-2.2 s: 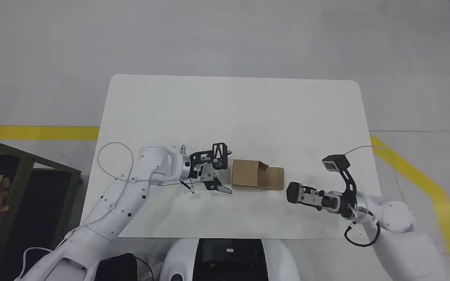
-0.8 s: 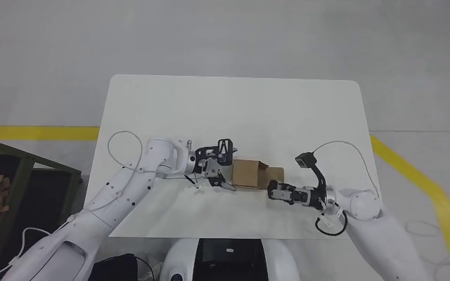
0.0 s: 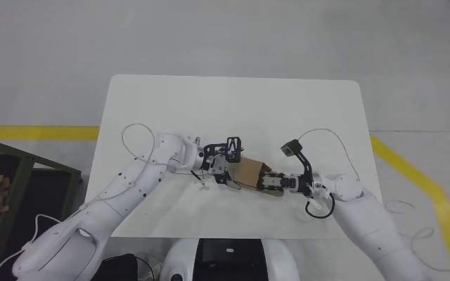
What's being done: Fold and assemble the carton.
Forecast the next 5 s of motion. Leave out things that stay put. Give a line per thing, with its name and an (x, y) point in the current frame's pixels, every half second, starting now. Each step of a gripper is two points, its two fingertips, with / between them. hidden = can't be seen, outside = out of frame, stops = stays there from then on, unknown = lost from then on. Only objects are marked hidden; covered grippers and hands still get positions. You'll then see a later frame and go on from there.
robot's left gripper: (241, 149)/(239, 190) (240, 149)/(238, 190) (231, 144)/(230, 185) (236, 145)/(231, 187) stops
robot's right gripper: (265, 181)/(254, 180) (265, 175)/(254, 176) (268, 174)/(257, 174) (281, 170)/(270, 170) (265, 173)/(261, 171) (271, 170)/(260, 173) (272, 166)/(257, 170) (265, 166)/(252, 169) (261, 167)/(247, 170) (256, 166)/(243, 170) (254, 166)/(241, 171)

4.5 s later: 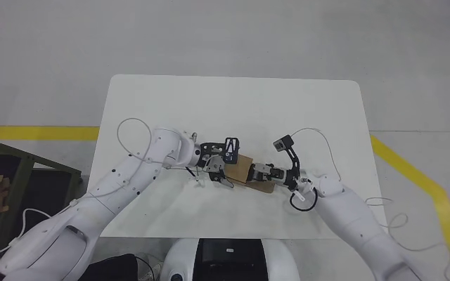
brown cardboard carton: (246, 173) (246, 173) (246, 173) (247, 173) (247, 173) (245, 173) (244, 173) (242, 173) (238, 172) stops
robot's right gripper: (256, 166)/(243, 170) (254, 166)/(241, 171) (260, 168)/(248, 171) (277, 171)/(268, 170) (281, 180)/(278, 180) (273, 178)/(269, 183) (269, 181)/(263, 185) (264, 183)/(256, 187) (257, 180)/(249, 181) (252, 178)/(249, 176) (250, 171)/(250, 171)

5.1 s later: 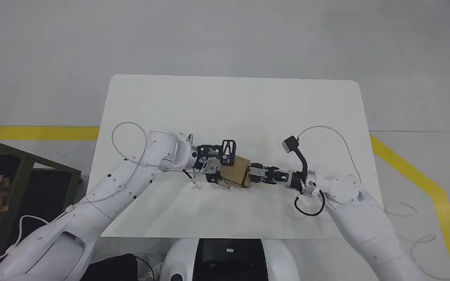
brown cardboard carton: (236, 171) (239, 174) (243, 176) (243, 176) (245, 176) (248, 175) (251, 175) stops
robot's right gripper: (249, 170)/(250, 171) (254, 170)/(253, 169) (275, 176)/(280, 178) (263, 184)/(268, 187) (254, 185)/(257, 185) (255, 181)/(258, 182) (270, 181)/(273, 182) (264, 180)/(267, 180) (261, 183)/(263, 181) (266, 176)/(271, 177) (267, 172)/(275, 176)

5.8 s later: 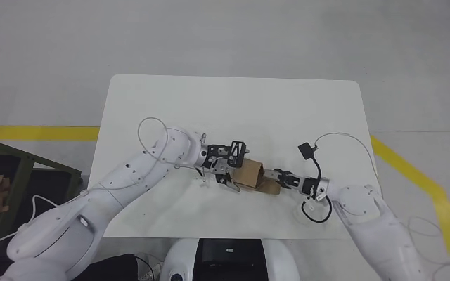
robot's right gripper: (264, 172)/(271, 176) (261, 177)/(265, 178) (259, 177)/(261, 177) (259, 176)/(261, 177) (260, 175)/(262, 176) (260, 175)/(262, 176) (256, 175)/(259, 175) (255, 174)/(258, 175) (259, 176)/(262, 177) (262, 178)/(262, 178) (257, 178)/(257, 178)

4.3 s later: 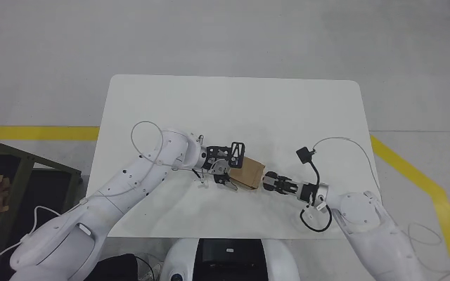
brown cardboard carton: (246, 173) (246, 173) (245, 172) (245, 171) (245, 171) (245, 171) (245, 170) (248, 164) (251, 160) stops
robot's left gripper: (242, 150)/(236, 191) (243, 150)/(236, 191) (244, 151)/(237, 192) (236, 150)/(231, 191) (198, 124)/(204, 170) (144, 87)/(169, 126) (137, 83)/(163, 120) stops
robot's right gripper: (262, 178)/(262, 179) (259, 179)/(259, 179) (255, 177)/(255, 177) (262, 174)/(266, 175) (271, 178)/(278, 171) (269, 192)/(278, 175) (250, 224)/(258, 197) (228, 222)/(239, 199) (242, 189)/(255, 173) (255, 186)/(281, 158) (242, 180)/(274, 155)

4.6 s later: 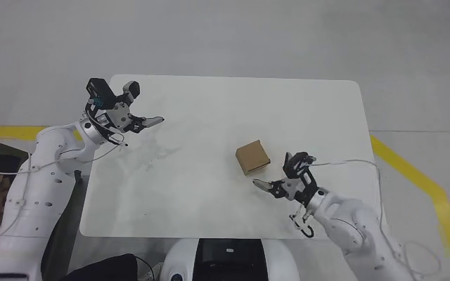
brown cardboard carton: (252, 157) (252, 157) (252, 157) (251, 158) (245, 161) (239, 164) (261, 142) (283, 120) (308, 100) (264, 122) (252, 129)
robot's right gripper: (252, 184)/(281, 157) (240, 179)/(273, 154) (238, 175)/(272, 153) (240, 171)/(269, 153) (240, 168)/(263, 153) (238, 180)/(254, 160) (270, 165)/(255, 148) (328, 124)/(277, 116) (353, 113)/(292, 100) (293, 138)/(268, 115) (260, 142)/(267, 125)

